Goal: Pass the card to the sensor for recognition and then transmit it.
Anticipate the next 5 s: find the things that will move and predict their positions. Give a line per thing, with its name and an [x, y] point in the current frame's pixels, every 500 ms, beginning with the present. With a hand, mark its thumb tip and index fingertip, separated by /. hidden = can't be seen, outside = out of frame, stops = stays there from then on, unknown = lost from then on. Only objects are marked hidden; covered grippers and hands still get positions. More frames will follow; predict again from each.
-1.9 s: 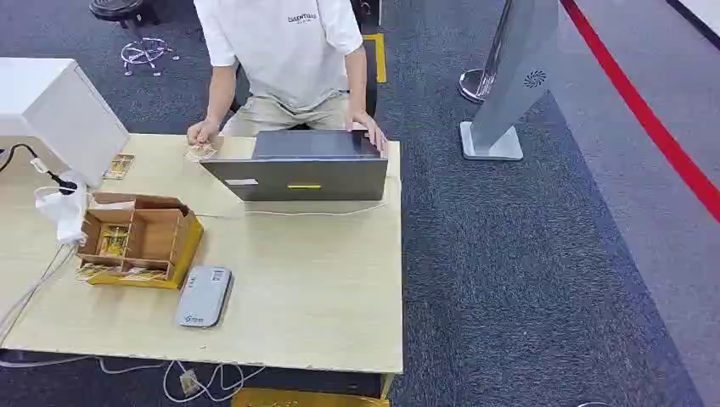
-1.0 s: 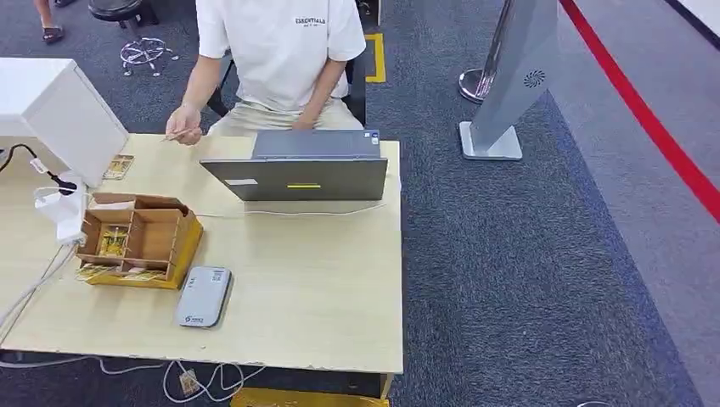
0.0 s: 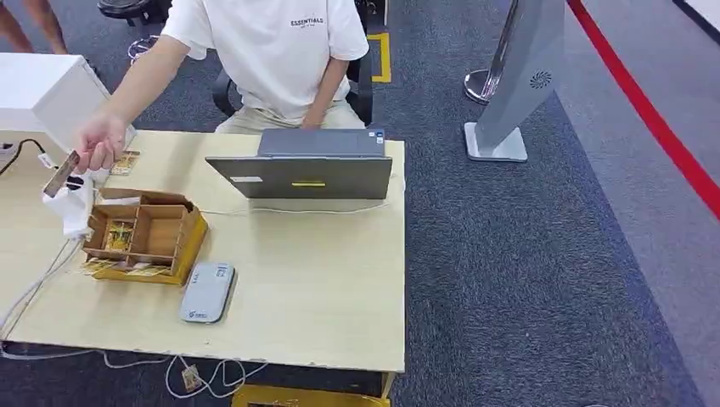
gold patterned card: [62, 173] [110, 137] [159, 100] hidden hidden hidden [279, 271] hidden hidden [142, 308] [172, 286]
grey robot hand: outside outside [135, 76]/[141, 16] [150, 88]/[158, 49] [164, 99]/[175, 82] [214, 182]/[229, 165] [263, 266]/[282, 249] [256, 312]/[272, 296] [203, 327]/[216, 310] [138, 315]/[148, 296] [171, 293]/[182, 277]
human hand on the left: [81, 152]/[80, 171] [116, 115]/[110, 126] [151, 79]/[140, 81] [194, 83]/[192, 90] [237, 88]/[245, 99] [258, 99]/[260, 110] [278, 111]/[275, 120] [282, 112]/[277, 122] [282, 111]/[278, 121] [288, 108]/[285, 117] [267, 100]/[264, 110]
human hand on the right: [302, 125]/[306, 133] [298, 124]/[303, 132] [295, 123]/[299, 130] [294, 123]/[299, 130] [294, 123]/[298, 130] [306, 106]/[312, 114] [319, 89]/[326, 98] [318, 82]/[325, 91] [321, 74]/[328, 84] [321, 66]/[326, 78] [250, 73]/[253, 89]

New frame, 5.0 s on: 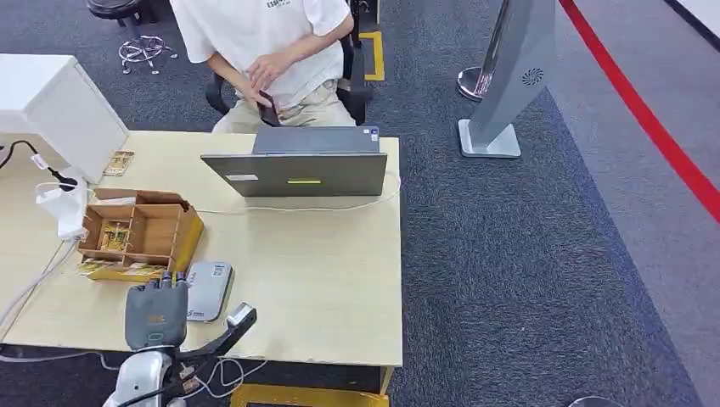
gold patterned card: [172, 286] hidden hidden hidden hidden [102, 139] [109, 151] [117, 163] [120, 162] [122, 157] [123, 153]
grey robot hand: [171, 293]/[182, 277] [202, 275]/[213, 256] [217, 281]/[227, 267] [178, 242]/[187, 228] [127, 192]/[133, 176] [97, 162]/[104, 143] [157, 216]/[174, 183] [217, 269]/[244, 223] [204, 324]/[230, 279] [184, 297]/[202, 256] [163, 270]/[173, 232]
human hand on the left: [267, 100]/[264, 110] [261, 114]/[258, 126] [263, 118]/[258, 129] stops
human hand on the right: [250, 73]/[253, 89] [240, 109]/[238, 133] [257, 20]/[257, 22] [213, 41]/[211, 44] [154, 89]/[149, 100] [107, 129]/[100, 146] [112, 139]/[107, 158] [116, 149]/[113, 170] [116, 149]/[109, 160] stops

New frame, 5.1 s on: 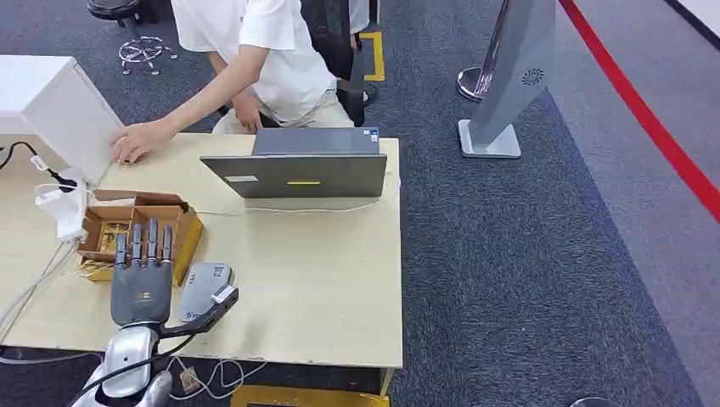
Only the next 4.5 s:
gold patterned card: [124, 152] [132, 152] [145, 153] [167, 155] [173, 157] stops
gold patterned card: hidden hidden [142, 270] hidden [142, 270] [144, 268] [153, 252] [166, 168] [141, 116] [174, 129]
grey robot hand: [159, 264]/[168, 227] [170, 267]/[180, 233] [170, 269]/[180, 236] [152, 270]/[162, 236] [138, 272]/[147, 241] [139, 275]/[146, 258] [145, 259]/[153, 243] [149, 180]/[158, 162] [127, 126]/[133, 109] [130, 115]/[135, 80]
human hand on the left: [260, 121]/[255, 133] [261, 121]/[255, 133] [261, 121]/[256, 132] [262, 120]/[257, 132] [263, 120]/[257, 131] [265, 119]/[258, 129] [260, 112]/[253, 123] [255, 102]/[248, 114] [167, 104]/[166, 128] [177, 123]/[173, 139]
human hand on the right: [114, 145]/[111, 159] [127, 145]/[128, 160] [140, 148]/[144, 162] [152, 153]/[158, 165] [154, 150]/[158, 163] [158, 142]/[156, 150] [243, 110]/[241, 120] [266, 96]/[268, 109] [273, 94]/[275, 109] [278, 92]/[280, 108]

